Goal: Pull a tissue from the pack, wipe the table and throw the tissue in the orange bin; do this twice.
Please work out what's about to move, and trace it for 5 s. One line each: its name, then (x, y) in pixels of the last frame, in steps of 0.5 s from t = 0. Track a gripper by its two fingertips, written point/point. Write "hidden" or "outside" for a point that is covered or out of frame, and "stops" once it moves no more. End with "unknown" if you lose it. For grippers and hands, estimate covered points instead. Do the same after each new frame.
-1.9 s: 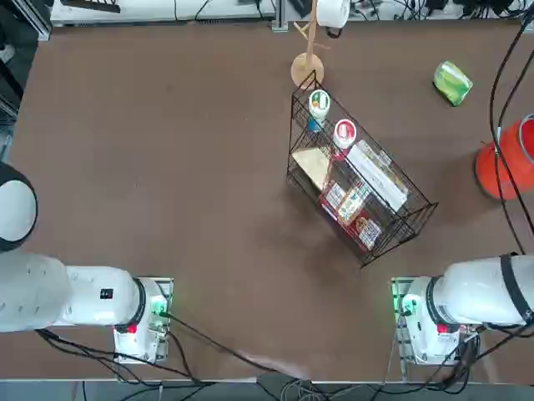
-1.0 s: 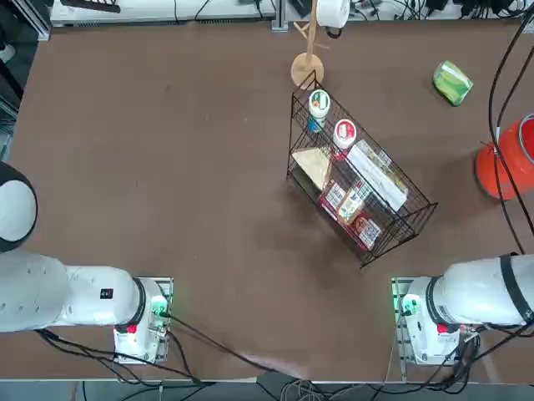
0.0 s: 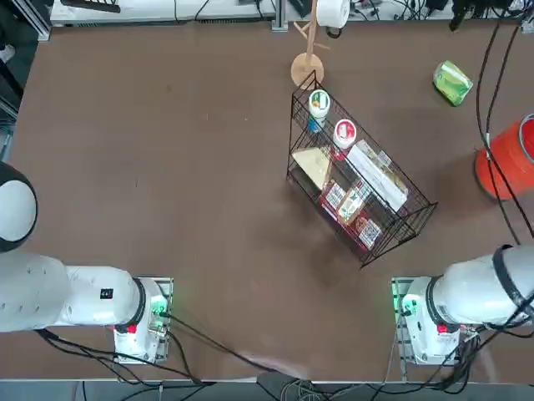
right gripper: (451, 29)/(454, 31) (449, 45)/(452, 47) (448, 58)/(451, 60) (447, 67)/(451, 68) (450, 78)/(453, 79) (451, 84)/(454, 86) (451, 83)/(454, 85) (452, 82)/(455, 84) (453, 80)/(456, 82) (456, 79)/(457, 80) (462, 69)/(464, 70)

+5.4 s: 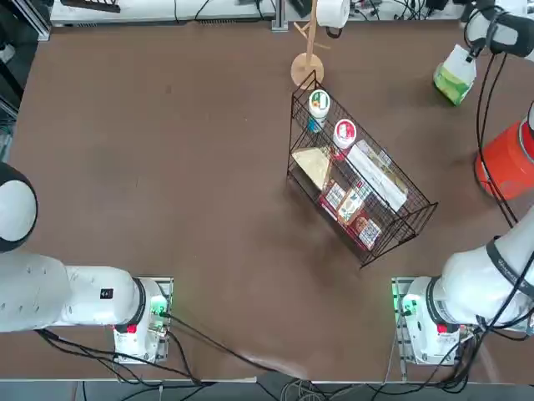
white tissue: (461, 65) (454, 65) (447, 64) (427, 72) (406, 93) (391, 114) (385, 126) (383, 133) (381, 139) stops
right gripper: (467, 61)/(469, 62) (456, 59)/(458, 60) (445, 57)/(446, 58) (426, 61)/(427, 62) (406, 80)/(407, 81) (392, 102)/(394, 103) (385, 118)/(387, 119) (383, 129)/(385, 130) (383, 139)/(385, 140) (384, 143)/(385, 144) (385, 144)/(387, 145)

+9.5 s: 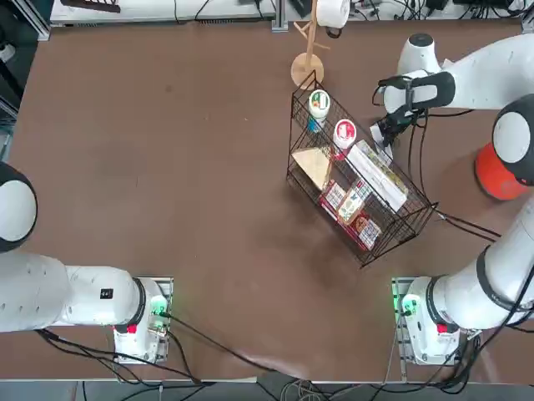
white tissue: (380, 140) (384, 140) (390, 137) (401, 135) (419, 120) (455, 108) (497, 97) (518, 92) hidden hidden (531, 127)
right gripper: (384, 145)/(385, 146) (391, 145)/(393, 145) (400, 134)/(401, 134) (406, 122)/(408, 123) (426, 105)/(427, 106) outside outside outside outside outside outside

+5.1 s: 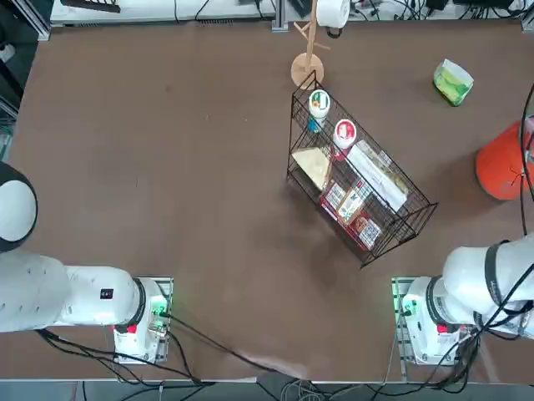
right gripper: outside outside outside (500, 64)/(504, 66) (473, 66)/(477, 67) (462, 70)/(465, 72) (458, 74)/(461, 76) (457, 77)/(460, 79) (458, 78)/(461, 79) (462, 73)/(464, 74) (470, 63)/(471, 64)

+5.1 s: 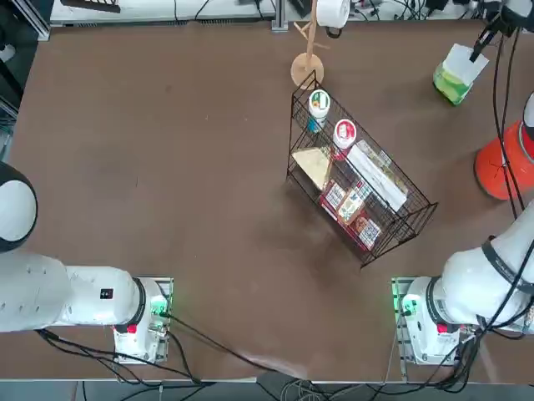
white tissue: (465, 64) (463, 66) (458, 75) (434, 91) (413, 103) (395, 112) (390, 122) (387, 134) (386, 136) (386, 139) (386, 141)
right gripper: (471, 60)/(473, 61) (468, 62)/(470, 63) (456, 68)/(457, 69) (433, 83)/(435, 84) (414, 94)/(416, 95) (398, 101)/(400, 102) (395, 114)/(397, 115) (391, 128)/(393, 129) (389, 137)/(391, 138) (387, 145)/(389, 146) (388, 150)/(390, 151)

